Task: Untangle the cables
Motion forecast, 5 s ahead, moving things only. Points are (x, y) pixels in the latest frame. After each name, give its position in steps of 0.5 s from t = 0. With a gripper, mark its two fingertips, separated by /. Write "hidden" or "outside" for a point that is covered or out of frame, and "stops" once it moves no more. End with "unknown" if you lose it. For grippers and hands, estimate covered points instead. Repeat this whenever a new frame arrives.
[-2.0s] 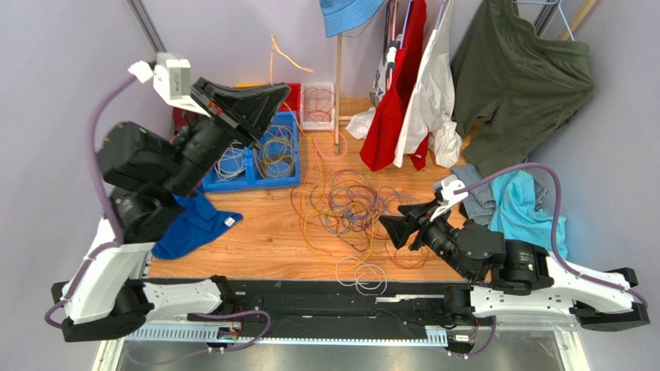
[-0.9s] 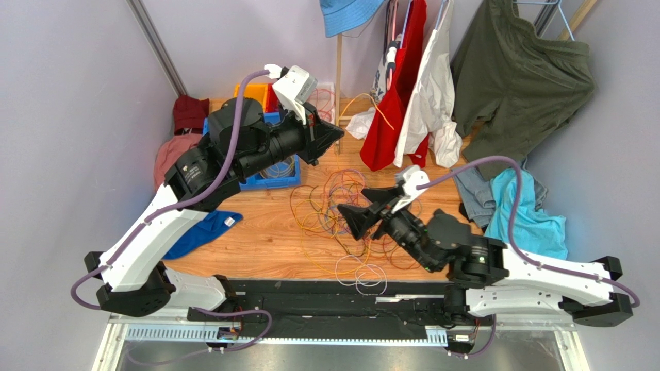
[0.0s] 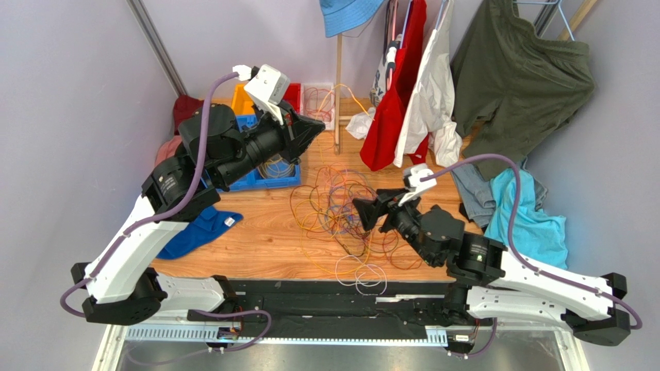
yellow cable: (340, 173) (342, 175) (338, 173) (318, 155) (331, 157) (334, 159) (341, 163) (398, 181) (384, 185) (371, 194) (390, 192)
robot's left gripper: (324, 124)/(324, 124) (329, 128)/(329, 128) (318, 121)/(318, 121) (282, 77)/(282, 77) (306, 78)/(306, 78) (310, 81)/(310, 81) (295, 109)/(295, 109) (271, 187)/(301, 194) (261, 181)/(286, 187) (300, 176)/(320, 193) (276, 186)/(299, 194)
robot's right gripper: (354, 200)/(377, 191) (339, 193)/(355, 185) (381, 192)/(381, 192) (376, 220)/(387, 223) (368, 197)/(388, 193) (346, 208)/(365, 200) (351, 189)/(351, 189) (382, 94)/(382, 94) (364, 108)/(364, 108) (354, 132)/(354, 132) (379, 121)/(379, 121)

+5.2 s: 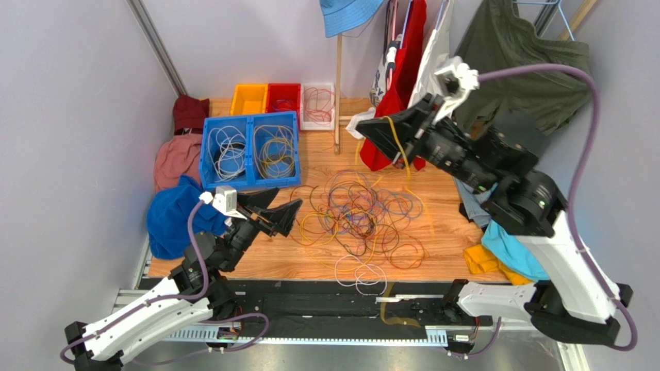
yellow cable: (396, 192) (386, 190) (378, 194) (384, 191) (407, 186) (364, 177) (326, 158) (294, 118) (284, 112) (280, 142) (278, 157)
robot's left gripper: (280, 188)/(301, 199) (323, 203)/(338, 224) (351, 208)/(362, 231) (353, 209)/(353, 209) (335, 227)/(335, 227) (290, 195)/(312, 199) (246, 219)/(272, 220) (223, 223)/(248, 218) (216, 224)/(241, 218) (223, 222)/(249, 218) (228, 220)/(254, 217)
robot's right gripper: (359, 123)/(359, 123) (350, 119)/(350, 119) (340, 125)/(340, 125) (349, 122)/(349, 122) (385, 113)/(385, 113) (339, 116)/(339, 116) (301, 86)/(301, 86) (279, 60)/(279, 60) (271, 52)/(271, 52) (275, 104)/(275, 104) (279, 118)/(290, 110)

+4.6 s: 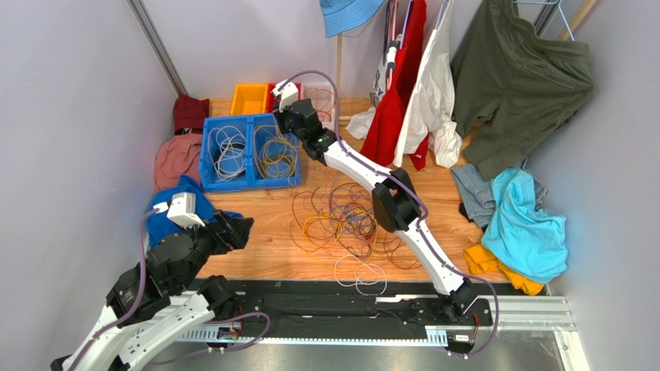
robot's left gripper: (226, 222)/(252, 218) (229, 220)/(255, 217) (233, 219)/(259, 216) (247, 212)/(273, 209) (288, 203)/(315, 201) (326, 163)/(353, 162) (316, 165)/(336, 163) (321, 161)/(333, 160) (326, 164)/(326, 164) (317, 132)/(317, 132) (276, 127)/(276, 127)
robot's right gripper: (277, 113)/(279, 112) (283, 116)/(295, 108) (285, 119)/(301, 107) (289, 120)/(308, 110) (329, 160)/(348, 154) (362, 181)/(380, 176) (372, 189)/(390, 184) (371, 194)/(389, 190) (372, 197)/(389, 193) (376, 198)/(393, 194) (379, 202)/(395, 197)

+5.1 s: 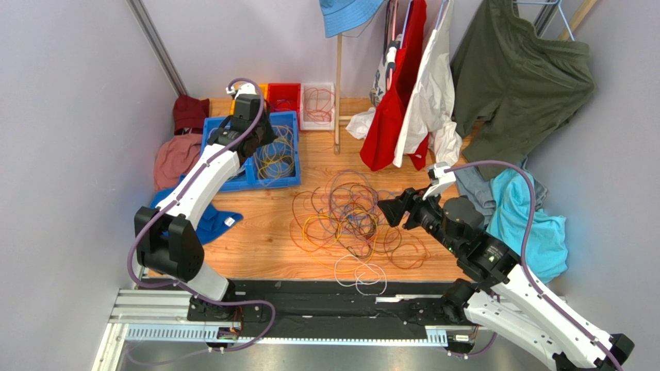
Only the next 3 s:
robot's left gripper: (270, 134)/(270, 134) (269, 145)/(269, 145) (272, 114)/(272, 114) (272, 145)/(272, 145) (256, 126)/(280, 120) (245, 115)/(273, 108) (250, 172)/(279, 168)
robot's right gripper: (379, 202)/(395, 198) (378, 205)/(394, 201) (377, 206)/(393, 201) (375, 207)/(392, 203) (374, 209)/(391, 205) (373, 209)/(388, 205) (371, 215)/(385, 210)

